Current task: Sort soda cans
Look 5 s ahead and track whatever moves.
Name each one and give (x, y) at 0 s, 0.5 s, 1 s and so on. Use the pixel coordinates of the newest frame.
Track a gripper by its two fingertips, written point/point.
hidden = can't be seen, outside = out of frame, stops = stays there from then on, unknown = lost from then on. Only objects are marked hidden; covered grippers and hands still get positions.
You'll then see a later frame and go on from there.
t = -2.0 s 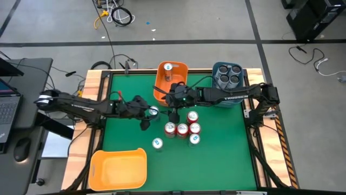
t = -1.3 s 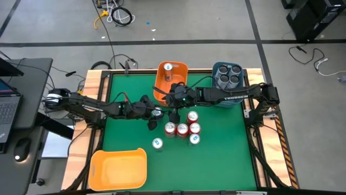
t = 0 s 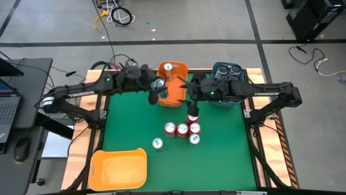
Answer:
slim silver can: (161, 88) (175, 74) (177, 74) (178, 74) stops
robot's left gripper: (164, 78)/(167, 86) (178, 65)/(181, 72) (182, 61)/(186, 67) (181, 61)/(185, 67) (181, 63)/(185, 68) (181, 63)/(186, 69) (182, 61)/(187, 66) (187, 61)/(188, 65) (174, 81)/(174, 82) (156, 121)/(156, 121) (157, 133)/(156, 139)
robot's right gripper: (178, 100)/(180, 87) (190, 81)/(191, 79) (193, 86)/(193, 86) (191, 88)/(191, 88) (190, 88)/(190, 88) (190, 88)/(190, 88) (190, 88)/(190, 88) (192, 88)/(192, 88) (190, 96)/(190, 96) (187, 106)/(187, 106) (187, 107)/(187, 107)

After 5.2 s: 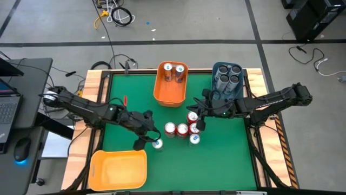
slim silver can: (158, 145) (158, 145) (158, 145) (158, 145) (159, 145) (158, 140) (158, 110) (161, 84) (163, 77) stops
robot's left gripper: (159, 132)/(157, 141) (159, 135)/(157, 147) (160, 136)/(158, 148) (160, 138)/(158, 150) (162, 139)/(160, 150) (160, 135)/(159, 144) (159, 105)/(160, 114) (161, 74)/(164, 82) (165, 71)/(169, 78) stops

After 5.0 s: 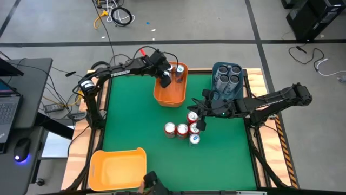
slim silver can: (194, 141) (194, 141) (194, 141) (194, 141) (194, 142) (192, 136) (190, 129) (188, 122) (185, 108) (181, 93) (179, 82)
red soda can: (183, 131) (183, 131) (183, 131) (183, 131) (182, 131) (181, 129) (180, 127) (179, 125) (179, 123) (179, 120) (179, 118)
robot's left gripper: (165, 71)/(169, 78) (164, 69)/(169, 78) (166, 65)/(171, 74) (167, 74)/(169, 79) (156, 95)/(157, 100) (154, 97)/(156, 102) (154, 97)/(156, 101) (154, 97)/(156, 102) (154, 97)/(156, 102) (154, 97)/(155, 102) (154, 100)/(155, 105)
robot's right gripper: (187, 108)/(187, 108) (187, 108)/(187, 108) (188, 115)/(188, 113) (191, 141)/(191, 130) (191, 145)/(193, 132) (192, 144)/(192, 135) (192, 144)/(193, 135) (184, 126)/(186, 116) (179, 86)/(183, 78) (175, 82)/(179, 75) (174, 82)/(177, 75)

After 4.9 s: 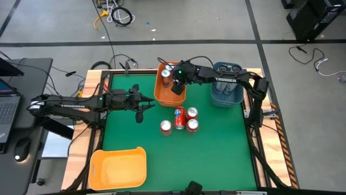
yellow plastic bin: (117, 169) (117, 169) (117, 169) (117, 169) (117, 169) (117, 169) (117, 168) (118, 162) (120, 158) (121, 153) (122, 151)
robot's left gripper: (154, 100)/(155, 105) (155, 101)/(155, 106) (155, 101)/(155, 106) (145, 124)/(144, 127) (121, 146)/(121, 146) (126, 148)/(126, 154) (124, 146)/(123, 151) (125, 145)/(125, 146) (136, 140)/(136, 140) (142, 139)/(139, 142) (125, 131)/(125, 131)
robot's right gripper: (174, 82)/(178, 75) (173, 83)/(178, 74) (174, 80)/(179, 70) (177, 83)/(181, 73) (177, 105)/(178, 94) (178, 107)/(179, 97) (178, 107)/(179, 97) (178, 107)/(179, 97) (181, 113)/(181, 104) (181, 118)/(181, 108) (181, 117)/(181, 108)

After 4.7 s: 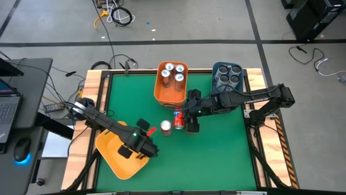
yellow plastic bin: (122, 151) (122, 148) (124, 134) (128, 127) (130, 119) (130, 112) (130, 105) (130, 102) stops
robot's left gripper: (137, 134)/(135, 139) (119, 129)/(119, 129) (128, 109)/(128, 109) (137, 93)/(137, 93) (139, 137)/(139, 137) (126, 152)/(126, 152) (125, 127)/(125, 127) (140, 123)/(140, 123) (156, 130)/(156, 130) (164, 125)/(165, 132) (164, 119)/(166, 130)
robot's right gripper: (181, 117)/(181, 108) (181, 116)/(181, 108) (180, 112)/(180, 104) (179, 111)/(180, 103) (179, 116)/(180, 108) (179, 119)/(179, 111) (179, 118)/(179, 110) (172, 125)/(172, 115) (170, 130)/(170, 118) stops

